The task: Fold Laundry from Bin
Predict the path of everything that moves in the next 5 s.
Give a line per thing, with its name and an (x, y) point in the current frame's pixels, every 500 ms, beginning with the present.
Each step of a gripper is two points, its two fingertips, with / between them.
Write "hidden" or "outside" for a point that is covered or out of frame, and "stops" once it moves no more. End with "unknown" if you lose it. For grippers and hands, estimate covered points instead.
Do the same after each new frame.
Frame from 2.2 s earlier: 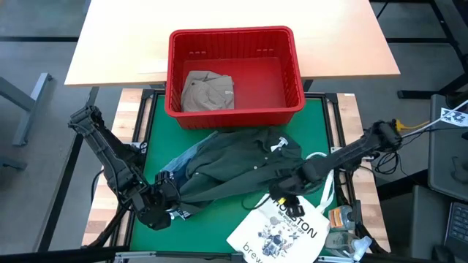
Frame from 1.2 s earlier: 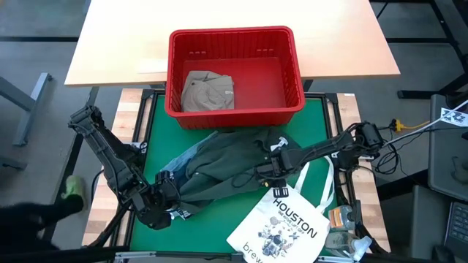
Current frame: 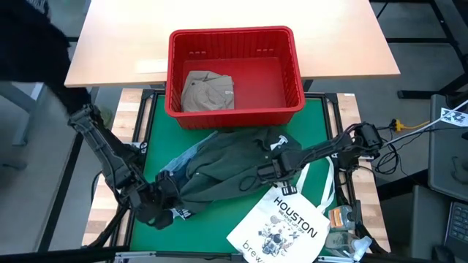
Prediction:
dark green button-up shirt: (238, 168) (238, 174) (238, 180) (240, 188) (244, 196) (246, 202) stops
robot's left gripper: (183, 203)/(183, 203) (182, 221)/(182, 221) (181, 227)/(181, 227) (186, 245)/(186, 245) (189, 260)/(189, 260) (189, 261)/outside (190, 257)/outside (196, 253)/(196, 257) (211, 224)/(211, 228) (215, 196)/(215, 199) (216, 194)/(216, 197)
robot's right gripper: (282, 174)/(282, 174) (297, 193)/(297, 193) (303, 193)/(303, 193) (307, 213)/(307, 213) (317, 234)/(317, 234) (314, 243)/(313, 239) (312, 237)/(309, 228) (290, 200)/(286, 193) (270, 171)/(269, 164) (265, 168)/(263, 161) (262, 162)/(262, 161)

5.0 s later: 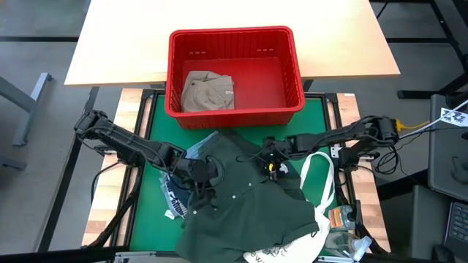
dark green button-up shirt: (244, 204) (243, 198) (243, 196) (243, 196) (243, 196) (242, 195) (241, 195) stops
robot's left gripper: (216, 194)/(216, 197) (215, 192)/(215, 196) (217, 187)/(218, 191) (196, 180)/(200, 186) (185, 182)/(191, 189) (190, 184)/(192, 185) (169, 173)/(169, 173) (180, 156)/(180, 156) (169, 151)/(169, 151) (165, 163)/(165, 163) (167, 163)/(167, 163)
robot's right gripper: (262, 162)/(262, 161) (281, 136)/(282, 136) (283, 145)/(284, 144) (283, 149)/(285, 142) (283, 150)/(284, 142) (282, 150)/(284, 142) (283, 148)/(284, 143) (284, 148)/(285, 143) (290, 149)/(291, 144) (279, 153)/(278, 148) (274, 151)/(273, 145)

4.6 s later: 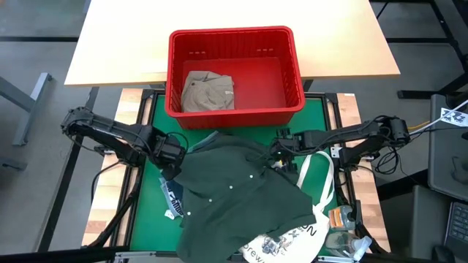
robot's left gripper: (165, 163)/(165, 163) (167, 163)/(167, 163) (167, 163)/(167, 163) (173, 155)/(174, 156) (176, 157)/(181, 162) (185, 180)/(190, 184) (186, 185)/(191, 189) (190, 187)/(195, 190) (178, 187)/(178, 187) (161, 195)/(162, 196) (168, 189)/(173, 194)
robot's right gripper: (278, 153)/(277, 148) (273, 150)/(273, 145) (284, 153)/(285, 149) (299, 153)/(300, 148) (307, 150)/(309, 146) stops

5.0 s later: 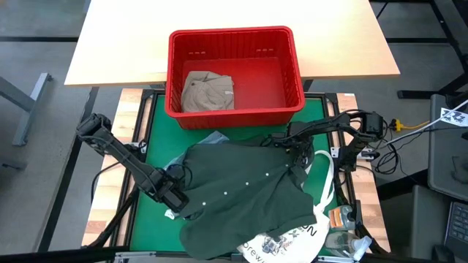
robot's left gripper: (168, 189)/(173, 194) (167, 192)/(171, 196) (170, 197)/(173, 202) (185, 211)/(188, 216) (198, 213)/(200, 217) (198, 212)/(200, 217) (198, 212)/(200, 217) (199, 212)/(201, 217) (207, 240)/(207, 248) (201, 252)/outside (207, 248)/(205, 259)
robot's right gripper: (307, 150)/(309, 145) (312, 146)/(313, 141) (308, 148)/(311, 144) (288, 179)/(288, 174) (303, 208)/(302, 202) (306, 216)/(304, 205) (313, 226)/(308, 214) stops

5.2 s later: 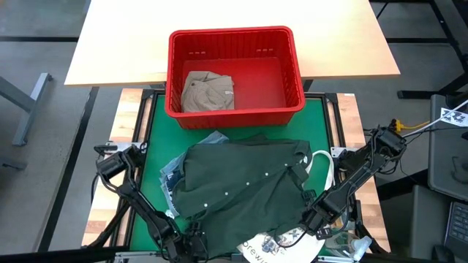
dark green button-up shirt: (242, 193) (242, 193) (242, 193) (243, 195) (243, 192) (242, 182) (241, 178) stops
robot's left gripper: (207, 248)/(205, 259) (206, 253)/(206, 254) (205, 257)/(205, 257) outside (197, 256)/(197, 256) (189, 210)/(189, 210) (189, 198)/(189, 198) (188, 192)/(189, 193) (187, 190)/(189, 194) (206, 221)/(206, 223) (201, 225)/(201, 225)
robot's right gripper: (312, 222)/(310, 215) (313, 222)/(311, 218) (312, 227)/(312, 226) (325, 224)/(324, 224) (322, 211)/(322, 211) (309, 169)/(309, 169) (313, 161)/(313, 160) (309, 158)/(309, 157) (307, 156)/(308, 148) (297, 185)/(297, 177) (299, 186)/(300, 178)

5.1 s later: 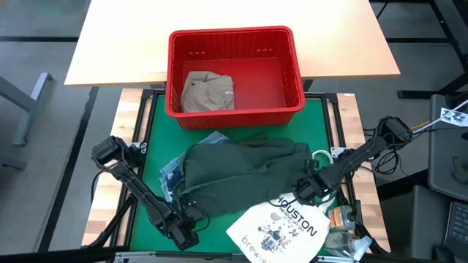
robot's left gripper: (196, 222)/(196, 222) (182, 224)/(182, 224) (191, 231)/(191, 231) (199, 219)/(199, 219) (195, 224)/(195, 224) (199, 204)/(199, 204) (190, 157)/(192, 160) (185, 146)/(191, 150) (186, 153)/(191, 157) (197, 154)/(197, 154) (211, 171)/(211, 171)
robot's right gripper: (302, 186)/(303, 178) (306, 187)/(307, 179) (304, 189)/(304, 180) (304, 186)/(305, 178) (308, 191)/(309, 183) (296, 175)/(296, 166) (284, 166)/(284, 157) (279, 164)/(279, 155) (278, 164)/(278, 155) (277, 165)/(277, 155) (267, 167)/(267, 157)

